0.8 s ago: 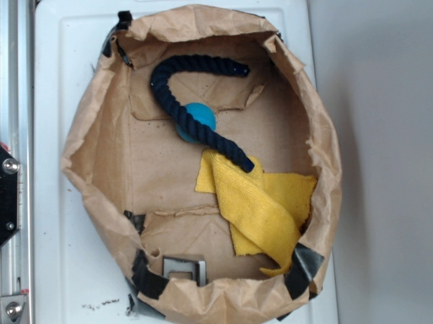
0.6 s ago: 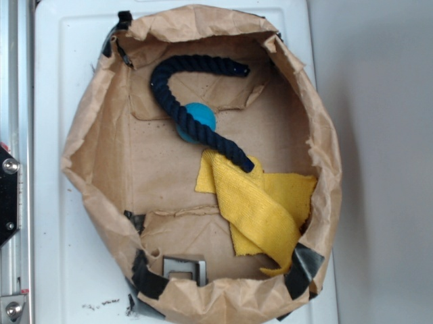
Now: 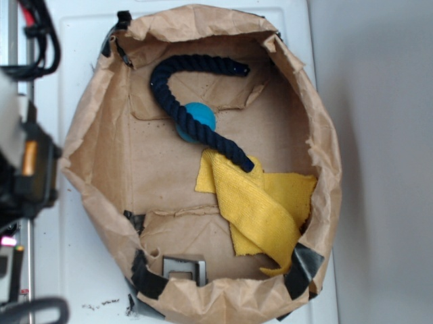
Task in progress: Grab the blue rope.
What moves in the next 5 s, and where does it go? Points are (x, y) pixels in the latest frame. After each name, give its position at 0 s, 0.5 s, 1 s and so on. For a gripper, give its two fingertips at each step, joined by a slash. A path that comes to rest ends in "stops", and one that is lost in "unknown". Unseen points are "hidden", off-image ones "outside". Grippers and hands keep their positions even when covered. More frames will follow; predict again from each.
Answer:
dark blue rope: (183, 109) (183, 109) (183, 109) (183, 109) (183, 109) (183, 109) (183, 109) (183, 109) (184, 110) (182, 111) (173, 112)
light blue ball: (196, 122) (196, 122) (196, 122) (196, 122) (196, 122) (196, 122) (196, 122) (196, 122) hidden hidden (187, 134)
black robot gripper: outside outside (84, 125)/(82, 185) (116, 101)/(110, 157) (149, 77)/(139, 130) (175, 57)/(161, 108) (166, 71)/(152, 118) (172, 84)/(160, 126) (188, 100)/(176, 134) (188, 111)/(180, 134) (177, 113)/(171, 128)

